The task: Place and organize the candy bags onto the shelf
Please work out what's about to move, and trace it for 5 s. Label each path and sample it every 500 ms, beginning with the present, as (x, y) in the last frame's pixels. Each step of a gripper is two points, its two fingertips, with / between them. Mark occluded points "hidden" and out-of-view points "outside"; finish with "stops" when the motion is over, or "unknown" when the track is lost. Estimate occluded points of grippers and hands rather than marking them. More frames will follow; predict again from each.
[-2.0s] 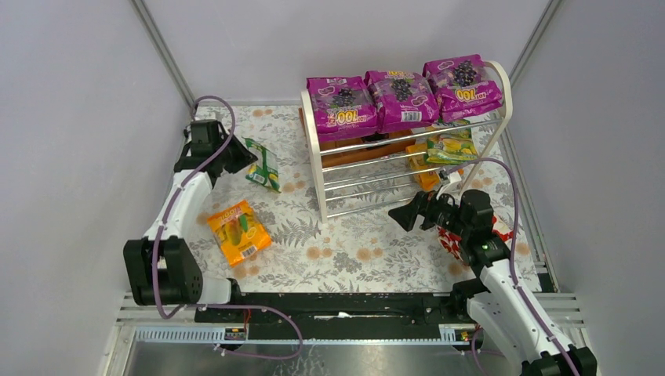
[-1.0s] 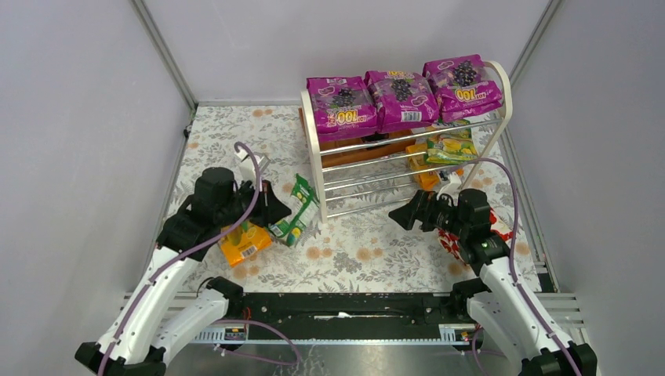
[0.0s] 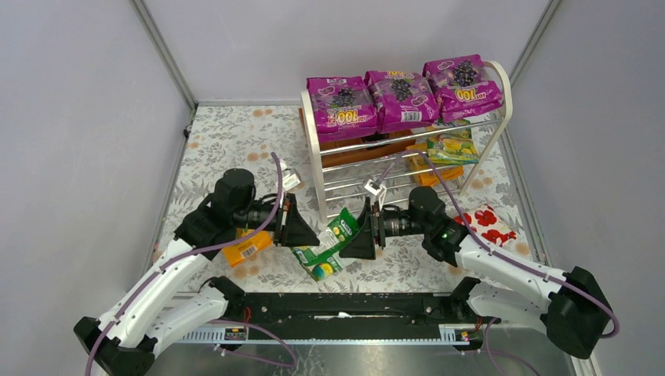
green candy bag: (328, 245) (333, 251) (346, 250) (388, 229) (433, 186) (419, 160) (408, 142) (406, 134) stops
robot's left gripper: (320, 240)/(320, 241) (321, 243)/(322, 244) (318, 227)/(326, 241) (286, 184)/(309, 200) (267, 163)/(296, 171) (258, 166)/(289, 171) stops
robot's right gripper: (339, 253)/(341, 239) (337, 256)/(337, 251) (345, 254)/(346, 252) (389, 229)/(392, 229) (429, 186)/(431, 187) (409, 156)/(410, 159) (405, 137)/(406, 141) (403, 131)/(403, 135) (406, 133)/(412, 150) (413, 133)/(421, 150) (411, 144)/(411, 144)

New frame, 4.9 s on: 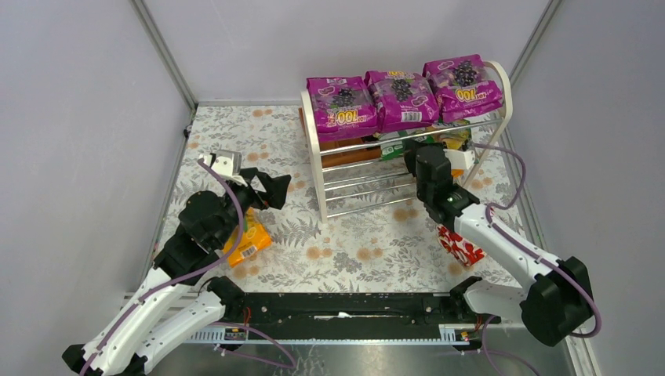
green candy bag: (405, 135) (407, 145) (410, 153) stops
orange candy bag: (240, 233) (240, 233) (240, 233) (240, 233) (240, 233) (240, 233) (245, 233) (267, 232) (277, 233) (288, 234) (299, 237)
robot's left gripper: (259, 168)/(290, 174) (260, 168)/(291, 174) (261, 168)/(292, 175) (262, 168)/(292, 175) (266, 174)/(297, 175) (221, 193)/(248, 178) (204, 235)/(222, 210) (247, 233)/(258, 210) (250, 228)/(270, 210) (269, 245)/(283, 233) (289, 249)/(295, 244)
robot's right gripper: (410, 141)/(410, 141) (415, 154)/(415, 154) (417, 162)/(417, 164) (413, 165)/(427, 182) (408, 197)/(436, 202) (393, 215)/(420, 212) (394, 212)/(420, 208) (394, 213)/(420, 208) (390, 215)/(416, 210) (383, 220)/(408, 214) (343, 234)/(361, 237)

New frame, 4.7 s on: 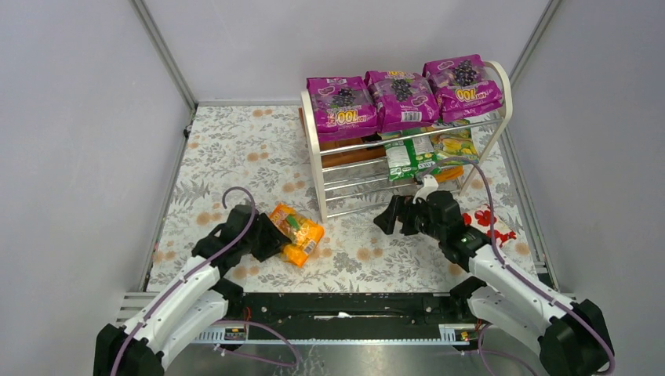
orange candy bag: (293, 235) (303, 239) (311, 244) (317, 246) (327, 247) (365, 240) (375, 224) (375, 216) stops
robot's left gripper: (280, 249)/(290, 240) (296, 246)/(296, 246) (307, 254)/(307, 254) (310, 256)/(311, 255) (298, 252)/(314, 241) (284, 209)/(307, 203) (283, 178)/(308, 174) (274, 162)/(301, 160) stops
robot's right gripper: (375, 220)/(397, 218) (336, 241)/(352, 251) (315, 244)/(325, 259) (316, 241)/(322, 250) (332, 244)/(336, 249) (373, 241)/(378, 246) (384, 213)/(387, 220) (387, 191)/(386, 199) (384, 187)/(396, 202) (375, 213)/(400, 215) (371, 212)/(388, 218)

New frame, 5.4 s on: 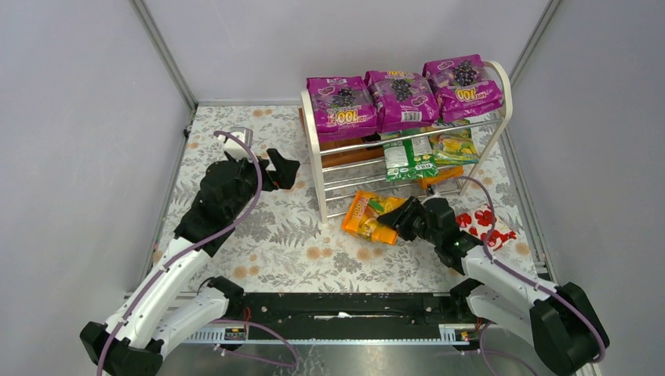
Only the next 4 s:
orange candy bag: (374, 217) (380, 214) (382, 198) (385, 171) (388, 170) stops
robot's left gripper: (269, 160)/(298, 161) (269, 160)/(298, 161) (270, 160)/(298, 161) (274, 163)/(302, 165) (275, 164)/(303, 166) (275, 164)/(303, 166) (275, 164)/(304, 166) (255, 138)/(287, 139) (206, 110)/(241, 113)
robot's right gripper: (379, 218)/(384, 222) (385, 214)/(386, 220) (388, 196)/(387, 202) (388, 164)/(387, 169) (391, 168)/(391, 173) (390, 169)/(390, 181) (396, 191)/(402, 207) (479, 179)/(504, 184) (517, 178)/(552, 179)

